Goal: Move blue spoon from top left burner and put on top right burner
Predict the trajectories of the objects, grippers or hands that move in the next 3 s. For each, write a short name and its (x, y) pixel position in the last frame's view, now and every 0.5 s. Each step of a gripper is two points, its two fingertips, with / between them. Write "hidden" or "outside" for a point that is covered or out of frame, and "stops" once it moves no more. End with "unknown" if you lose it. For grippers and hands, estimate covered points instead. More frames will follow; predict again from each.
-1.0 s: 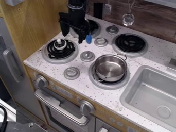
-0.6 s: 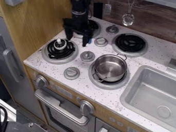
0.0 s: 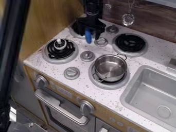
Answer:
blue-handled spoon: (87, 32) (87, 32) (87, 32) (88, 32) (92, 33) (108, 36) (130, 42)
black robot gripper: (82, 36)/(97, 40) (81, 37)/(96, 40) (81, 41)/(95, 43) (80, 40)/(91, 43) (85, 40)/(93, 43) (101, 43)/(109, 46) (121, 48)/(130, 52)

